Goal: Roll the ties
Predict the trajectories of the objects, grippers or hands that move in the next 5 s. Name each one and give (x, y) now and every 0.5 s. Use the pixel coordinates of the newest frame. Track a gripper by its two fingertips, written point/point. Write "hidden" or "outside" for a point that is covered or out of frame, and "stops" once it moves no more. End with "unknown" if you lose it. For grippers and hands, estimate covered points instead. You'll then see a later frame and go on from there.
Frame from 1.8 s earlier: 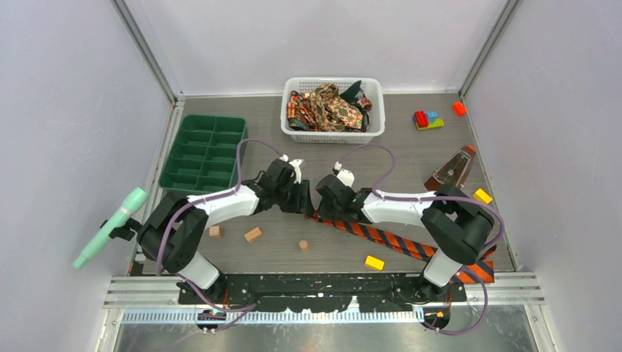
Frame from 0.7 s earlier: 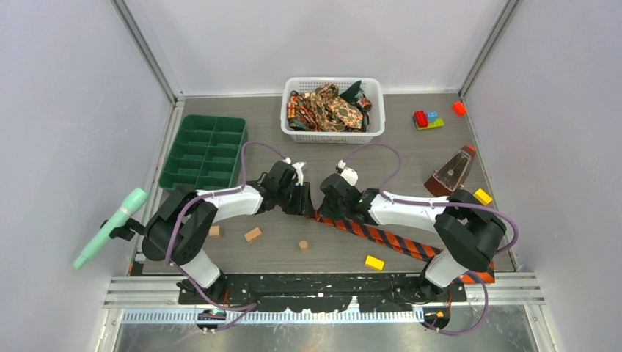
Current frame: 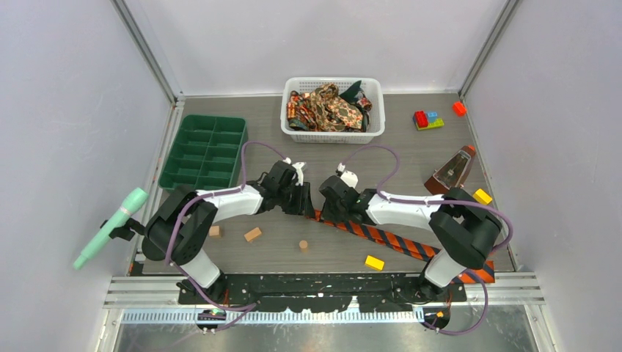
orange and navy striped tie: (413, 248) (413, 248) (413, 248) (413, 248) (413, 248) (413, 248) (413, 248) (413, 248) (402, 244) (395, 241) (392, 239)
robot's left gripper: (307, 213)/(315, 214) (307, 213)/(315, 214) (307, 213)/(314, 214) (307, 214)/(314, 214) (307, 213)/(316, 214) (308, 214)/(316, 214) (309, 214)/(314, 214) (311, 214)/(312, 214) (302, 210)/(303, 211) (290, 196)/(291, 196) (283, 192)/(284, 192)
robot's right gripper: (321, 216)/(322, 216) (322, 218)/(323, 218) (320, 214)/(320, 214) (319, 215)/(320, 215) (320, 216)/(320, 216) (320, 216)/(321, 216) (320, 216)/(321, 216) (320, 216)/(320, 216) (322, 213)/(323, 213) (330, 214)/(331, 215) (339, 212)/(340, 213)

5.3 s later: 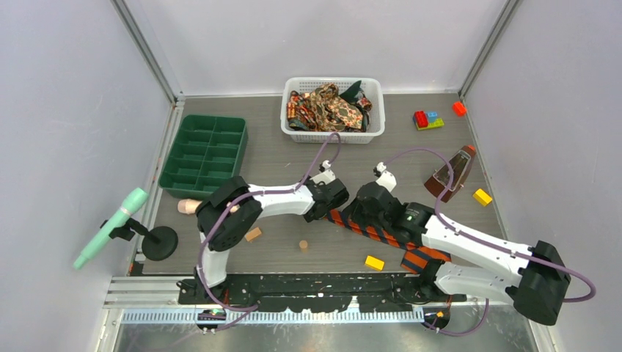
orange and navy striped tie: (393, 239) (394, 240) (395, 240) (397, 240) (398, 240) (398, 240) (397, 239) (394, 236) (388, 233) (383, 230) (383, 230)
robot's left gripper: (285, 192)/(286, 193) (288, 193)/(289, 194) (291, 194)/(293, 196) (293, 197)/(296, 200) (295, 197)/(300, 203) (299, 200)/(302, 203) (301, 202)/(305, 205) (305, 203)/(311, 208) (304, 201)/(312, 205) stops
robot's right gripper: (344, 212)/(345, 212) (350, 213)/(351, 214) (353, 216)/(354, 216) (360, 212)/(363, 213) (367, 210)/(370, 211) (367, 209)/(370, 211) (367, 209)/(370, 211) (367, 209)/(370, 211) (364, 211)/(367, 213) (359, 210)/(363, 212) (350, 211)/(356, 214)

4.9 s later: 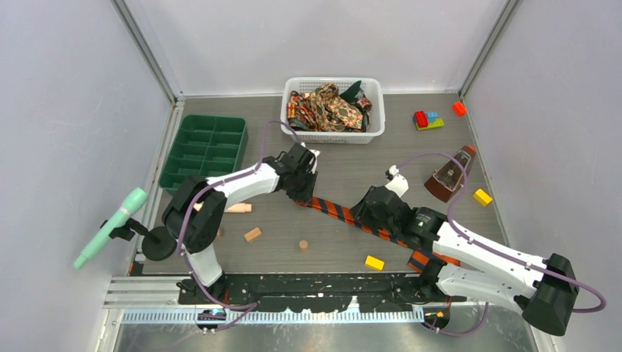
robot's left gripper: (307, 201)/(311, 202) (309, 201)/(310, 201) (313, 199)/(314, 199) (300, 176)/(301, 176) (283, 185)/(283, 185) (284, 187)/(285, 187) (288, 191)/(289, 191) (293, 193)/(294, 193) (294, 194)/(295, 194) (296, 194)/(297, 194) (302, 195)/(303, 195)
robot's right gripper: (351, 211)/(357, 214) (339, 212)/(344, 214) (337, 208)/(341, 210) (330, 203)/(332, 204) (313, 201)/(314, 201) (308, 200)/(309, 200) (306, 199)/(306, 199) (305, 198)/(306, 198) (301, 196)/(301, 197) (300, 194)/(301, 194) (307, 198)/(307, 198)

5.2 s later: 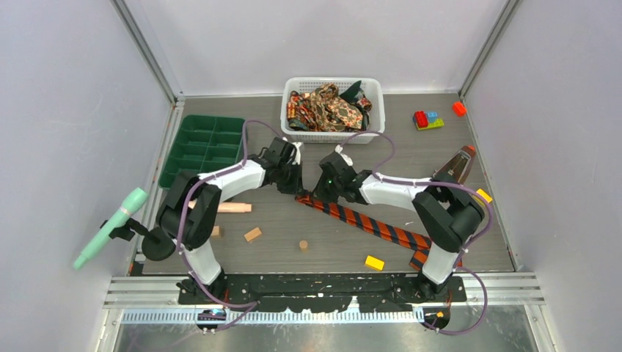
robot's left gripper: (303, 194)/(304, 194) (305, 195)/(306, 195) (305, 195)/(306, 195) (305, 195)/(306, 195) (305, 195)/(306, 195) (304, 195)/(305, 195) (302, 194)/(305, 194) (288, 202)/(303, 201) (289, 199)/(305, 196) (299, 197)/(306, 195) (301, 197)/(304, 196)

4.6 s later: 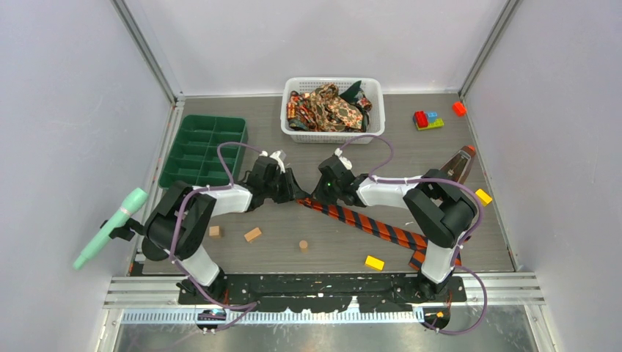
orange and navy striped tie: (384, 230) (383, 230) (381, 230) (375, 226) stops
robot's left gripper: (299, 197)/(305, 196) (301, 197)/(304, 196) (290, 195)/(294, 195) (279, 189)/(283, 190) (275, 189)/(279, 191) (275, 192)/(278, 195) (277, 195)/(280, 197) (283, 197)/(287, 201) (285, 199)/(293, 206) (293, 203)/(297, 207) (293, 203)/(303, 210)
robot's right gripper: (311, 198)/(312, 198) (311, 199)/(312, 199) (321, 190)/(325, 191) (340, 190)/(344, 192) (345, 193)/(349, 194) (349, 191)/(353, 193) (351, 191)/(355, 193) stops

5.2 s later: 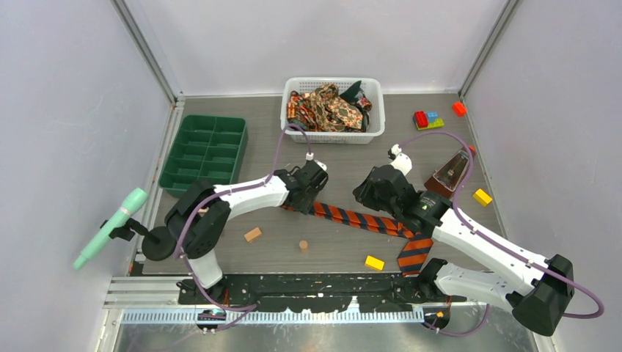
robot's left gripper: (294, 203)/(304, 209) (295, 203)/(305, 206) (294, 201)/(305, 205) (292, 199)/(303, 202) (296, 200)/(298, 200) (299, 198)/(299, 199) (271, 186)/(271, 186) (269, 192)/(270, 191) (270, 193)/(271, 193) (273, 193)/(274, 193) (272, 206)/(284, 203)
robot's right gripper: (355, 191)/(360, 194) (354, 192)/(360, 194) (345, 191)/(350, 194) (330, 191)/(335, 193) (326, 192)/(328, 193) (322, 198)/(324, 199) (297, 191)/(302, 193) (290, 198)/(295, 199) (292, 200)/(295, 201) (295, 204)/(297, 205) (295, 205)/(297, 206)

